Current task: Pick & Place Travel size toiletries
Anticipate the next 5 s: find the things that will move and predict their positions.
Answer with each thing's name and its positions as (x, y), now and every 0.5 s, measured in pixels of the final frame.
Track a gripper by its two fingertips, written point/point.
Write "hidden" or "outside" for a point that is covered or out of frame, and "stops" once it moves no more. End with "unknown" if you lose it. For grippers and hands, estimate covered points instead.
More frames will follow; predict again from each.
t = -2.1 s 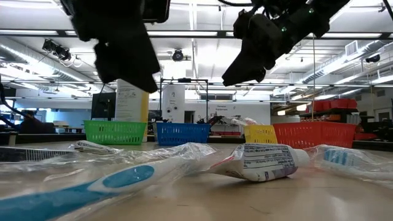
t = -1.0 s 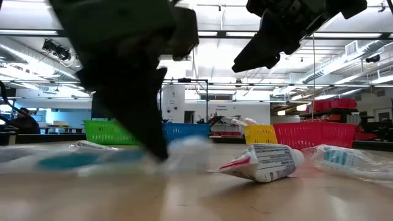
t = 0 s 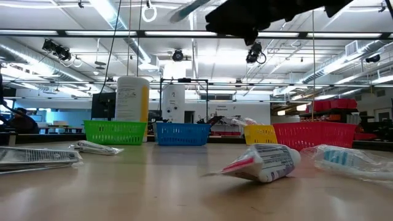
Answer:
wrapped blue and white toothbrush: (195, 5) (198, 6) (202, 16) (206, 29) (205, 32) (205, 27) (206, 26) (215, 36) (253, 78) (261, 111) (257, 122)
robot's left gripper: outside (231, 0)/outside (211, 5)/(212, 4) (216, 27)/(216, 27) (211, 21)/(212, 20) (214, 16)/(214, 15) (214, 16)/(214, 15) (214, 21)/(214, 19) (206, 56)/(210, 54) stops
robot's right gripper: (208, 21)/(208, 29) (205, 12)/(207, 18) (218, 26)/(221, 31) (247, 32)/(249, 35) (229, 30)/(230, 38) (205, 29)/(206, 36) (202, 25)/(202, 31) (204, 33)/(205, 35) (255, 84)/(256, 84) (269, 122)/(270, 122) (260, 125)/(264, 122)

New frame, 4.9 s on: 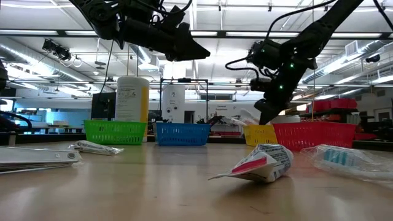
robot's left gripper: (206, 56)/(210, 54) (206, 56)/(210, 54) (206, 56)/(210, 54) (206, 56)/(210, 54) (206, 56)/(210, 54) (204, 70)/(207, 66) (176, 70)/(172, 66) (151, 79)/(145, 74) (142, 68)/(137, 65) (135, 59)/(130, 55) (136, 59)/(132, 55)
robot's right gripper: (261, 125)/(265, 122) (261, 110)/(265, 108) (251, 98)/(255, 97) (239, 89)/(243, 89) (234, 84)/(237, 86) (234, 76)/(233, 80) (249, 74)/(246, 83) (278, 94)/(269, 104) (297, 97)/(275, 111) (288, 145)/(267, 150) (305, 144)/(275, 150)

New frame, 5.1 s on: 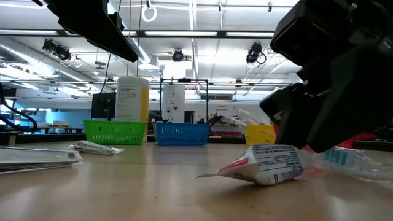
small white toothpaste tube: (263, 165) (259, 163) (222, 122) (192, 86) (181, 68) (169, 50) (170, 50) (144, 76) (123, 96) (118, 122) (117, 134)
robot's left gripper: (136, 59)/(132, 55) (136, 59)/(133, 55) (135, 60)/(133, 54) (140, 59)/(134, 57) (148, 56)/(137, 56) (150, 54)/(145, 55) (148, 55)/(148, 55) (129, 73)/(129, 73) (109, 92)/(109, 92) (109, 117)/(109, 117) (100, 118)/(102, 120)
robot's right gripper: (308, 147)/(277, 153) (307, 157)/(289, 159) (276, 137)/(269, 138) (213, 88)/(212, 91) (202, 75)/(202, 80) (197, 58)/(196, 63) (195, 58)/(195, 66) (200, 97)/(204, 103) (202, 103)/(207, 107) (202, 103)/(206, 106) (192, 81)/(197, 87)

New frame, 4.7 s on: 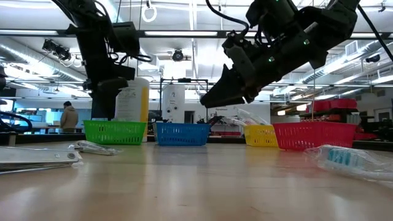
wrapped silver nail clipper: (96, 148) (96, 148) (96, 148) (96, 148) (96, 148) (96, 148) (96, 148) (123, 135) (166, 114) (194, 101) (199, 99)
robot's left gripper: (110, 117)/(112, 118) (101, 108)/(104, 111) (125, 92)/(128, 93) (149, 80)/(146, 77) (145, 75)/(141, 72) (118, 97)/(111, 94) (91, 138)/(72, 140) (89, 151)/(76, 153) (161, 120)/(159, 121) (183, 105)/(183, 105) (193, 98)/(192, 98)
robot's right gripper: (202, 102)/(206, 105) (192, 79)/(196, 85) (192, 81)/(197, 87) (192, 81)/(197, 87) (192, 81)/(197, 87) (192, 81)/(196, 87) (194, 86)/(198, 95) (194, 87)/(198, 96) (198, 88)/(198, 93) (201, 95)/(201, 99) (201, 96)/(201, 98)

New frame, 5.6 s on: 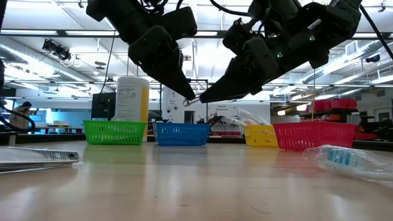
wrapped blue and white toothbrush: (374, 167) (374, 167) (374, 167) (374, 167) (374, 167) (374, 167) (374, 167) (375, 170) (322, 133) (262, 72) (257, 89)
robot's left gripper: (193, 97)/(193, 98) (193, 97)/(193, 99) (194, 99)/(195, 102) (194, 101)/(195, 104) (195, 104)/(196, 102) (191, 106)/(192, 101) (192, 100)/(194, 94) (189, 97)/(191, 91) (185, 98)/(186, 93) (150, 86)/(150, 89) (148, 73)/(150, 76)
robot's right gripper: (203, 99)/(202, 100) (241, 108)/(242, 107) (294, 100)/(295, 99) (307, 127)/(310, 125) (264, 86)/(267, 88) (259, 45)/(252, 58) (392, 48)/(325, 73) outside/(349, 178) (351, 175)/(341, 174) (264, 65)/(264, 64) (255, 92)/(256, 92)

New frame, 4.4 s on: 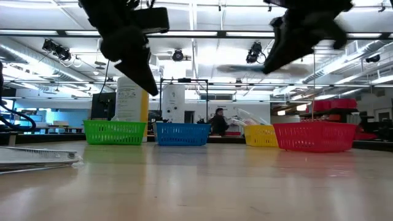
wrapped blue and white toothbrush: (263, 69) (257, 84) (259, 110) (260, 122) stops
wrapped silver nail clipper: (29, 158) (29, 158) (29, 158) (29, 158) (29, 158) (29, 158) (28, 159) (27, 159) (95, 146) (185, 100) (205, 90)
robot's left gripper: (155, 93)/(155, 95) (146, 72)/(148, 76) (148, 77)/(151, 80) (152, 82)/(155, 83) (155, 83)/(159, 75) (81, 117)/(77, 107) outside outside (46, 164)/(40, 166) (180, 100)/(183, 101) (190, 96)/(193, 97)
robot's right gripper: (265, 75)/(264, 74) (255, 84)/(255, 83) (264, 117)/(265, 117) (255, 115)/(258, 115) (233, 76)/(234, 81) (236, 51)/(231, 61) (239, 36)/(233, 49) (239, 33)/(233, 46) (243, 28)/(235, 42) (229, 61)/(221, 73) (222, 68)/(218, 78)

